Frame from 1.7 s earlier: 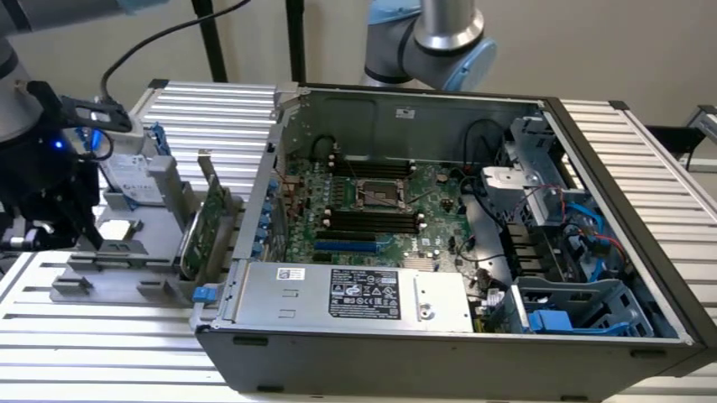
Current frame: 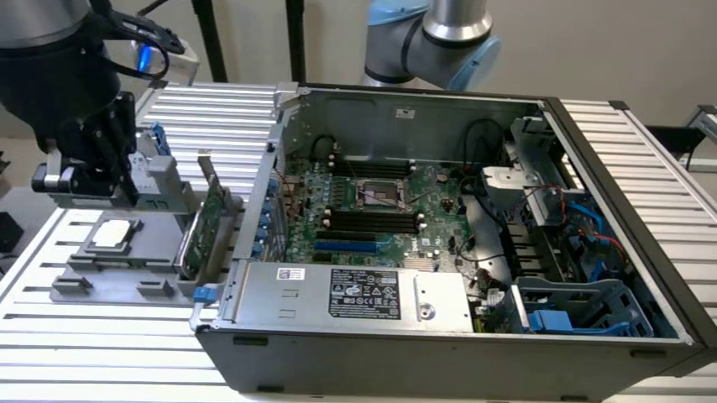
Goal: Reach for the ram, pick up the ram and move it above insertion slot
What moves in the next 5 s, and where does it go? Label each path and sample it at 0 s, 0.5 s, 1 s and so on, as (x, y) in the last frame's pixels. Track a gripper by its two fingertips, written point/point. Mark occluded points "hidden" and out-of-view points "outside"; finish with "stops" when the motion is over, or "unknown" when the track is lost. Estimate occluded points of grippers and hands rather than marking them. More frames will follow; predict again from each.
green RAM stick: (122, 201) (140, 192) (157, 183) (178, 176) (201, 175) (225, 175) (249, 175) (273, 175) (296, 176) (320, 175) (341, 171)
gripper: (148, 200)/(147, 202) (169, 186)/(168, 189) (193, 178)/(192, 181) (217, 173)/(217, 176) (241, 172)/(241, 175) (265, 172)/(265, 174) (289, 172)/(289, 175) (312, 172)/(312, 175) (335, 173)/(335, 176) (358, 172)/(358, 175) (379, 169)/(379, 171)

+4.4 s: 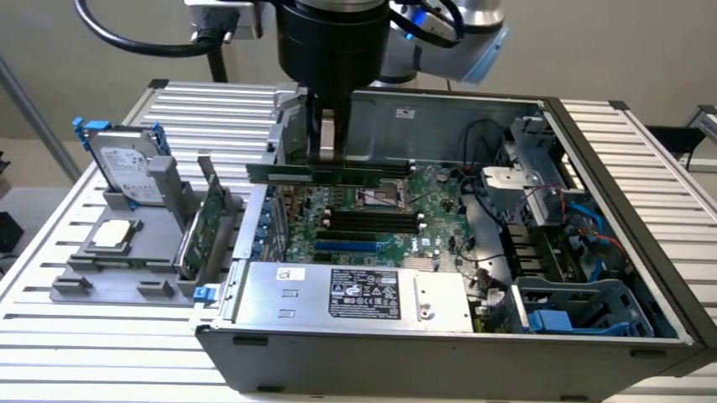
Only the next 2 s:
green RAM stick: (315, 176) (338, 172) (351, 165) (359, 159) (364, 154)
gripper: (354, 173)/(354, 175) (375, 170)/(375, 173) (388, 163)/(388, 165) (394, 156)/(395, 158) (394, 152)/(395, 155)

